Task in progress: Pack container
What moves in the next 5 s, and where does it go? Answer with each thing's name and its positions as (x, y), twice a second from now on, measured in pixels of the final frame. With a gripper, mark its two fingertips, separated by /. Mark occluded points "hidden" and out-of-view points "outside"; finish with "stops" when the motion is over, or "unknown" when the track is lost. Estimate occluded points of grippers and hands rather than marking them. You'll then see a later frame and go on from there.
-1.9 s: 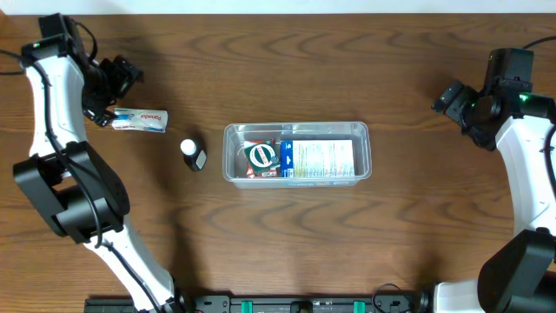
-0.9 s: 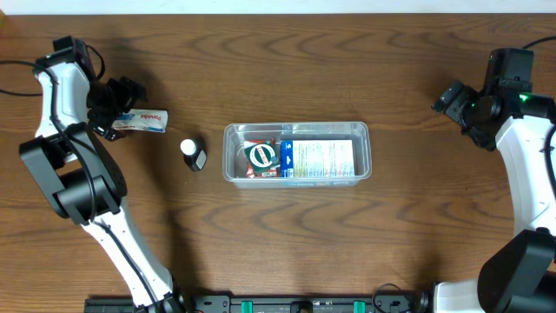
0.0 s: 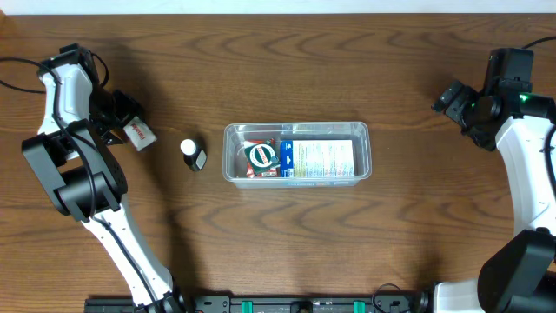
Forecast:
white Panadol box: (132, 126) (129, 127) (127, 131) (131, 128) (137, 120) (180, 100) (261, 99) (301, 132) (314, 147) (321, 151) (325, 155)
robot's left gripper: (122, 140)/(142, 121) (120, 139)/(140, 122) (117, 142)/(137, 125) (124, 143)/(135, 133) (140, 126)/(149, 115) (158, 86)/(172, 81) (259, 100)/(272, 107) (296, 135)/(302, 150) (313, 135)/(315, 149) (314, 147)/(315, 159) (323, 150)/(324, 165)

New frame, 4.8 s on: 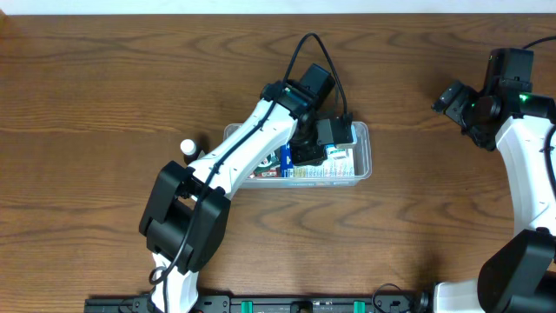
white Panadol box: (323, 153) (328, 159) (330, 163) stops
robot's left gripper: (318, 148)/(320, 163) (324, 150)/(325, 166) (325, 150)/(326, 167) (318, 148)/(319, 165) (308, 106)/(317, 135) (177, 88)/(224, 94) (168, 130)/(210, 116) (176, 155)/(206, 140) (177, 145)/(199, 137) (180, 145)/(196, 141) (185, 144)/(197, 143)

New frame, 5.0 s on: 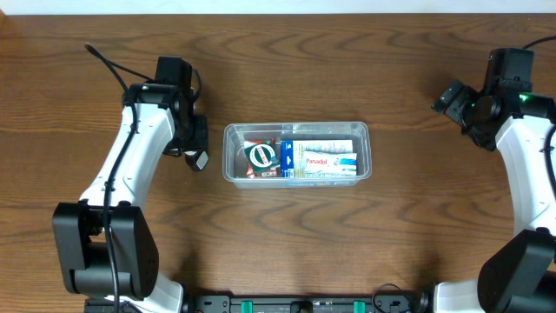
white Panadol box: (329, 163) (329, 163) (329, 163) (329, 163) (329, 163) (329, 163) (329, 163) (322, 163) (316, 163) (314, 165) (312, 167)
dark bottle with white cap: (195, 156) (197, 153) (195, 143) (208, 143) (228, 141) (234, 148) (236, 141) (227, 145) (221, 147) stops
clear plastic container: (297, 155) (297, 155) (297, 155) (297, 155) (297, 155) (297, 155) (297, 155) (289, 155) (282, 156) stops
green box with white ring: (261, 156) (261, 156) (261, 156) (261, 156) (261, 156) (263, 157) (267, 156) (259, 156) (253, 157) (250, 159) (248, 161)
robot's left gripper: (185, 144)/(197, 143) (188, 144)/(198, 143) (183, 134)/(193, 131) (193, 136)/(203, 131) (215, 132)/(225, 128) (222, 138)/(232, 133) (224, 130)/(233, 125) (215, 133)/(225, 129) (210, 133)/(219, 128) (209, 136)/(218, 132) (208, 128)/(217, 124)

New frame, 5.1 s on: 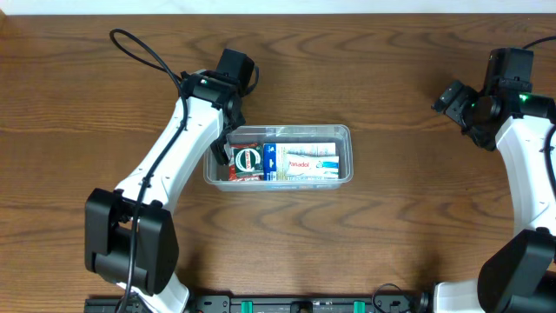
dark bottle with white cap: (221, 151) (220, 160) (219, 166) stops
green box with white ring: (248, 161) (250, 171) (253, 177) stops
robot's left gripper: (207, 128)/(216, 124) (205, 138)/(214, 134) (208, 143)/(217, 140) (205, 149)/(228, 142) (200, 146)/(238, 135) (164, 136)/(216, 120) (136, 174)/(192, 162) (140, 164)/(185, 147) (147, 175)/(189, 167) (144, 181)/(185, 173) (143, 181)/(186, 173)

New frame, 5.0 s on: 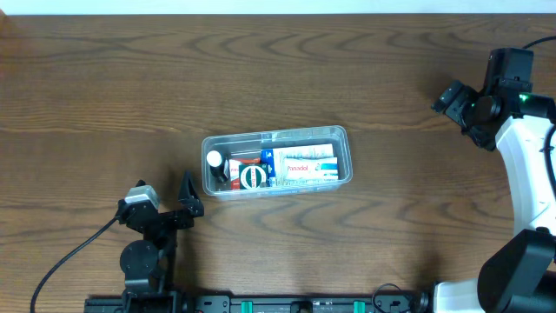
robot's right gripper: (443, 103)/(477, 130) (443, 103)/(477, 130) (448, 105)/(484, 131) (415, 94)/(465, 90) (403, 153)/(454, 139) (398, 171)/(445, 162) (399, 176)/(446, 170) stops

